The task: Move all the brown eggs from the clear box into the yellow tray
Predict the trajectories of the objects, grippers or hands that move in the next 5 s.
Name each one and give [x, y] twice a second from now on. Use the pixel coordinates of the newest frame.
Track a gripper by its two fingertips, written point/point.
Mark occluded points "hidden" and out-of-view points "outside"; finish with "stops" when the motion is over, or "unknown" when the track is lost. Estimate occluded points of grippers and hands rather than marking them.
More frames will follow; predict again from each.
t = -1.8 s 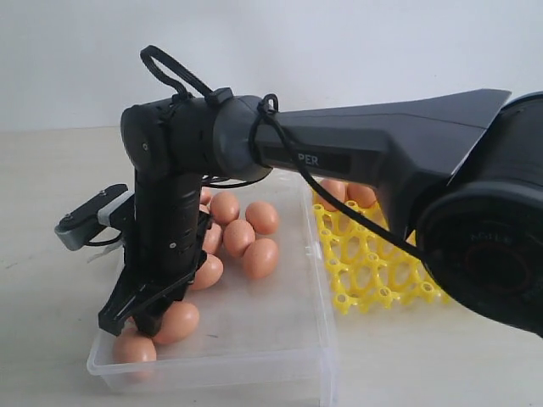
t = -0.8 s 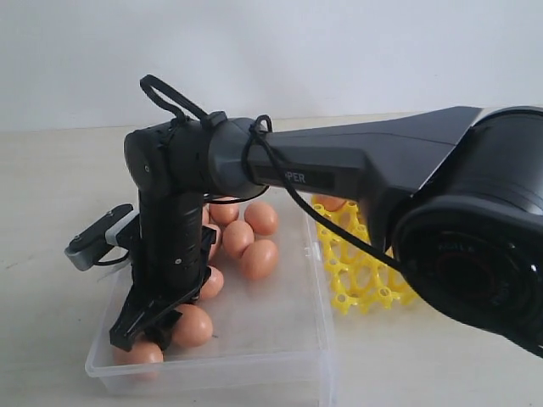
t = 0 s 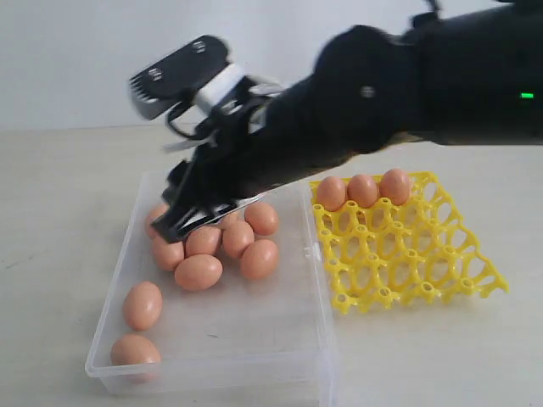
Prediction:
brown egg: hidden [442, 115] [452, 130] [446, 145] [436, 159] [429, 170] [430, 172] [428, 181] [427, 186] stops
robot's right gripper: [161, 211]/[193, 181] [384, 93]/[422, 81] [437, 96]/[475, 94] [413, 148]/[444, 149] [408, 154]/[439, 155] [411, 148]/[442, 149] [412, 148]/[443, 150] [409, 159]/[439, 161] [407, 167]/[437, 169] [402, 167]/[442, 168] [428, 107]/[436, 108]

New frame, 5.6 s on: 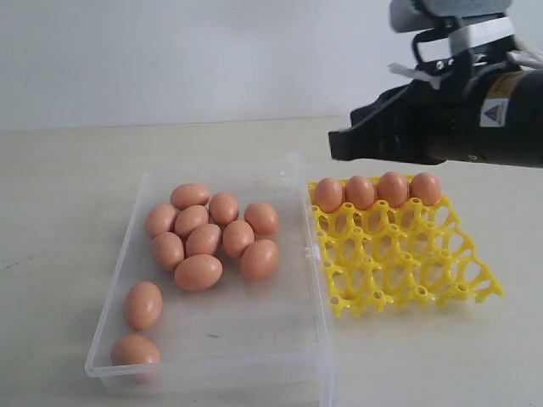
brown egg: [199, 272] [199, 272] [200, 271] [199, 273] [198, 275] [197, 276] [192, 279] [188, 281] [183, 283] [175, 288] [167, 294]
brown egg: [136, 356] [136, 356] [136, 356] [136, 356] [136, 356] [136, 356] [135, 348] [135, 340] [135, 334] stops
robot's right gripper: [356, 118]/[356, 118] [257, 230]/[261, 227] [173, 291]/[197, 260] [175, 278]/[201, 240] [168, 272]/[195, 235] [172, 296]/[197, 258] [177, 296]/[198, 265] [102, 211]/[135, 181] [332, 130]/[371, 121] [348, 180]/[383, 174] [331, 161]/[365, 161]

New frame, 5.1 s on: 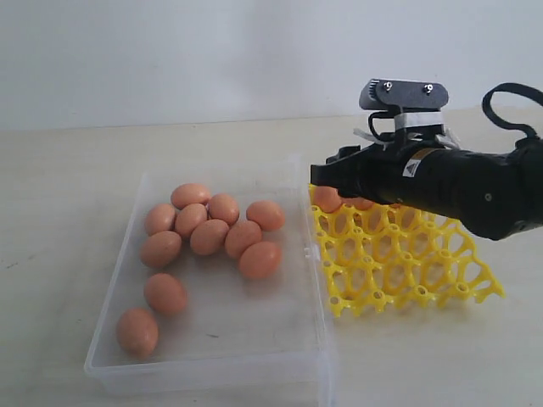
brown egg: hidden [338, 205] [337, 215] stops
robot's right gripper: [329, 165]/[363, 164] [312, 187]/[344, 183] [310, 198]/[341, 193] [310, 198]/[341, 193] [314, 197]/[346, 192] [311, 191]/[348, 185] [303, 172]/[337, 166] [240, 214]/[254, 204] [150, 256]/[183, 223] [129, 296]/[163, 257] [141, 319]/[173, 281]

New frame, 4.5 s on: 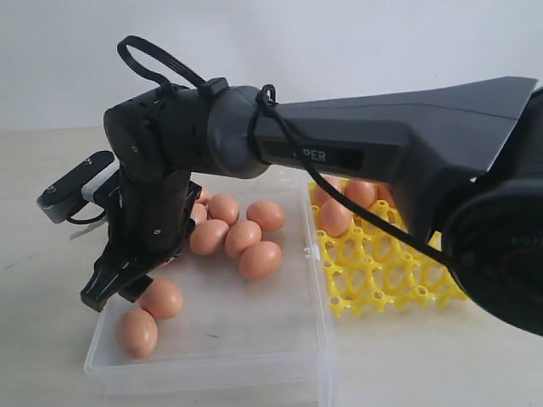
brown egg: [160, 298] [161, 298] [161, 290] [159, 270] [193, 214] [345, 164] hidden hidden hidden [368, 204] [368, 209]
robot's right gripper: [129, 297]/[163, 257] [141, 319]/[173, 281] [144, 318]/[172, 287] [135, 301]/[164, 269] [156, 238]/[192, 211] [343, 165]/[380, 155] [361, 177]/[396, 172] [355, 195]/[389, 191] [351, 190]/[384, 186] [348, 195]/[380, 190] [348, 199]/[383, 195]

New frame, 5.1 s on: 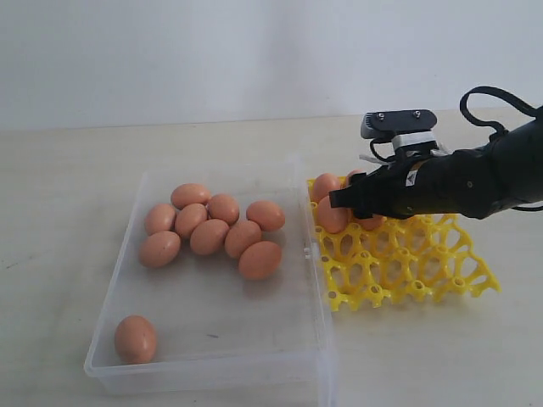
brown egg: [136, 339] [136, 339] [136, 339] [136, 339] [135, 339] [130, 340] [126, 341] [127, 341] [131, 339] [131, 334] [132, 329]
robot's right gripper: [346, 199]/[385, 194] [341, 171]/[380, 167] [203, 246]/[214, 238] [138, 296]/[179, 271] [118, 318]/[162, 295] [114, 334]/[158, 310] [105, 339]/[151, 318] [104, 352]/[151, 330] [118, 335]/[164, 317] [111, 334]/[154, 317] [108, 341]/[154, 321]

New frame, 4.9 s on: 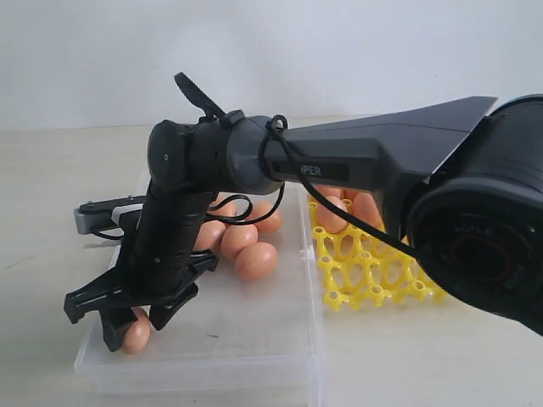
brown egg: [131, 331] [137, 322] [143, 313] [147, 290] [148, 254] hidden hidden [411, 200] [408, 194] [406, 192] [406, 198]
robot's right gripper: [109, 344]/[156, 324] [105, 333]/[151, 314] [114, 314]/[153, 298] [124, 315]/[160, 296] [140, 229]/[178, 211] [320, 152]/[359, 141] [394, 172]/[431, 168] [385, 197]/[420, 192] [390, 169]/[424, 168] [387, 178]/[421, 176] [386, 185]/[419, 182]

